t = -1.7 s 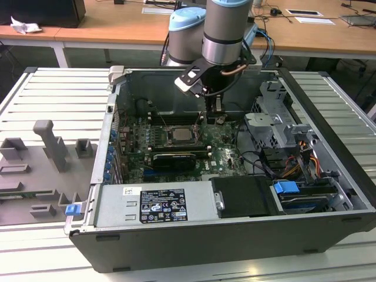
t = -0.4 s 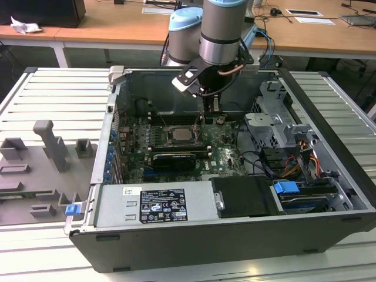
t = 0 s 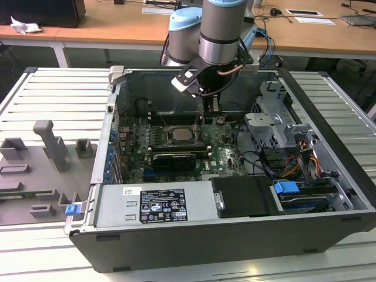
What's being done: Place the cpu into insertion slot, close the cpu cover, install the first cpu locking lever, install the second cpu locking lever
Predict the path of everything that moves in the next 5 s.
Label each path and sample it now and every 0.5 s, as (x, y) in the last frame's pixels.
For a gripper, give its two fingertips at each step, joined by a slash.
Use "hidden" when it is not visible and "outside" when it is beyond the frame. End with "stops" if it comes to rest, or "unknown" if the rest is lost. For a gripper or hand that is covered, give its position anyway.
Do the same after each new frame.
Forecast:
metal cpu cover: (198, 123) (198, 123) (197, 123) (196, 123) (196, 123) (195, 123) (187, 131) (183, 135) stops
cpu locking lever: (162, 118) (162, 118) (162, 118) (162, 118) (162, 118) (162, 118) (171, 119) (177, 120) stops
gripper: (207, 125)/(207, 125) (206, 125)/(206, 125) (206, 125)/(206, 125) (205, 125)/(205, 125) (204, 125)/(204, 125) (203, 125)/(203, 125) (201, 125)/(201, 125) (200, 125)/(200, 125) (197, 126)/(197, 125) (191, 126)/(191, 126) (189, 126)/(189, 126)

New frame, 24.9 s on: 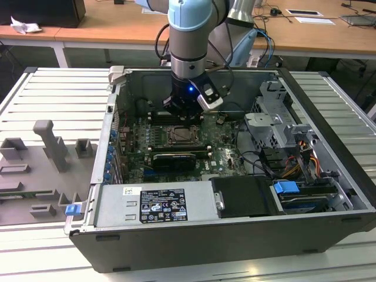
gripper: (187, 127)/(187, 127) (187, 124)/(187, 124) (188, 122)/(187, 122) (188, 123)/(187, 123) (188, 123)/(187, 123) (188, 124)/(188, 124) (188, 124)/(188, 124) (188, 125)/(188, 125) (189, 119)/(189, 119) (189, 122)/(189, 122) (189, 130)/(189, 130)

